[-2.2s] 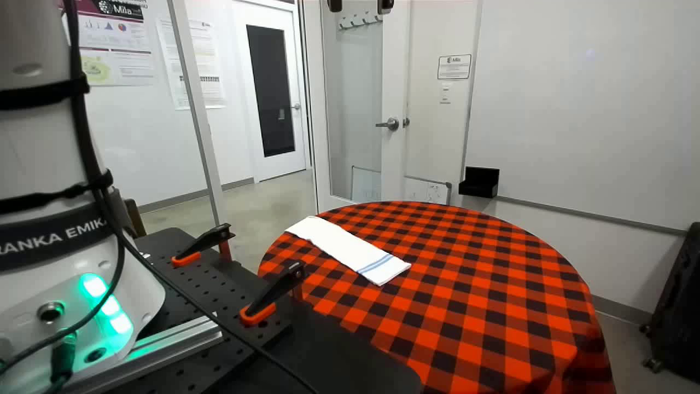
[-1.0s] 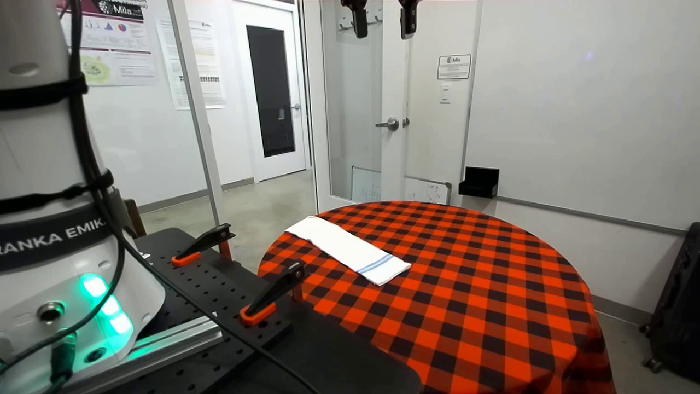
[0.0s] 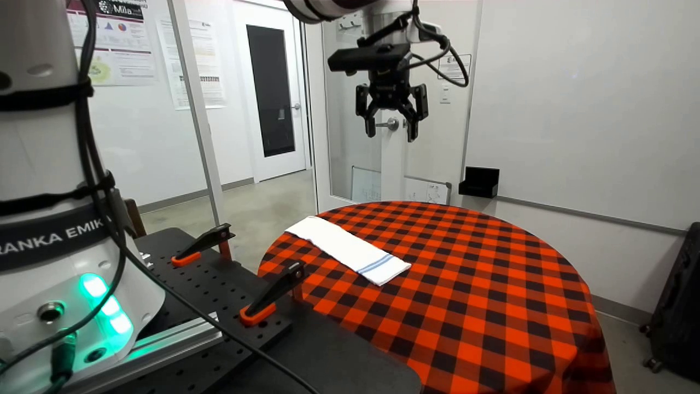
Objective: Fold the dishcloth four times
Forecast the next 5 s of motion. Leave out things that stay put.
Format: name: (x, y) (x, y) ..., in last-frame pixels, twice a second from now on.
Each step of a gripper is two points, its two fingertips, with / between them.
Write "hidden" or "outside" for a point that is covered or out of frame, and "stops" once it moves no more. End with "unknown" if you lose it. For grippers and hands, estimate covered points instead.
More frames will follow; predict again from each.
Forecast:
gripper: (411, 141)/(374, 137) (425, 180)/(392, 174) (417, 215)/(387, 203) (414, 232)/(387, 219) (417, 244)/(391, 231) (413, 255)/(387, 242) (413, 256)/(387, 242) (411, 255)/(386, 240) (411, 255)/(386, 241) (409, 255)/(386, 239) (400, 272)/(380, 255)

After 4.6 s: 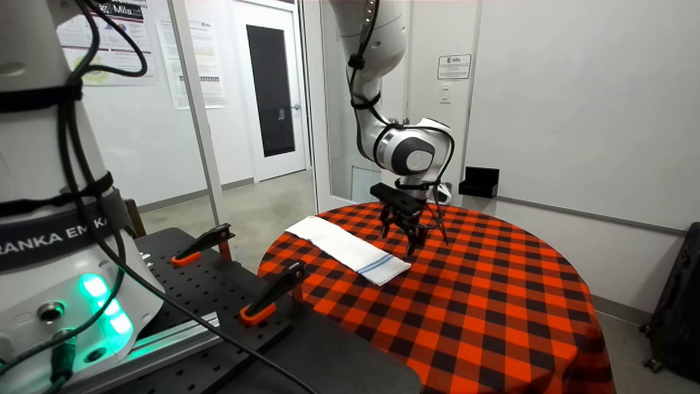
white dishcloth with blue stripes: (349, 248) (349, 248) (348, 248) (346, 247) (347, 245) (350, 242) (355, 241) (369, 242) (396, 248) (425, 250) (462, 243)
gripper: (407, 256)/(384, 239) (398, 278)/(378, 260) (394, 282)/(380, 269) (386, 274)/(383, 271) (391, 272)/(389, 269) (409, 256)/(407, 254) (421, 237)/(418, 235) (447, 222)/(443, 221) (485, 209)/(481, 208) (526, 172)/(520, 173) (505, 149)/(499, 150)

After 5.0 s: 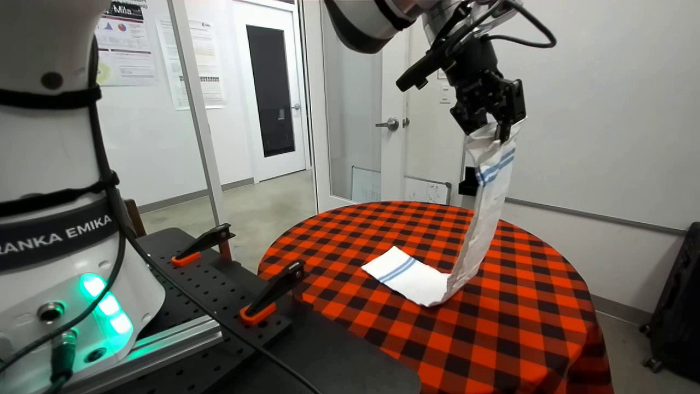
white dishcloth with blue stripes: (462, 243) (431, 239) (414, 239) (398, 232) (387, 228) (382, 234) (385, 240) (398, 242) (407, 244) (408, 248) (405, 255)
gripper: (505, 149)/(499, 150) (426, 156)/(422, 157) (395, 163)/(391, 163) (374, 156)/(370, 156) (358, 150)/(355, 150) (357, 169)/(353, 169) (376, 188)/(373, 187) (408, 201)/(404, 201) (422, 214)/(417, 214) (424, 218)/(419, 218) (415, 229)/(411, 229)

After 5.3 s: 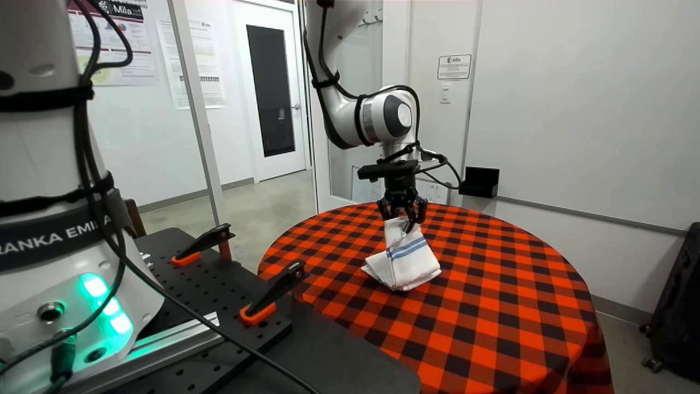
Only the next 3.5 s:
gripper: (407, 237)/(402, 237) (391, 245)/(387, 244) (388, 255)/(384, 255) (397, 255)/(379, 252) (402, 245)/(375, 239) (403, 242)/(375, 229) (387, 233)/(361, 216) (368, 219)/(337, 204)

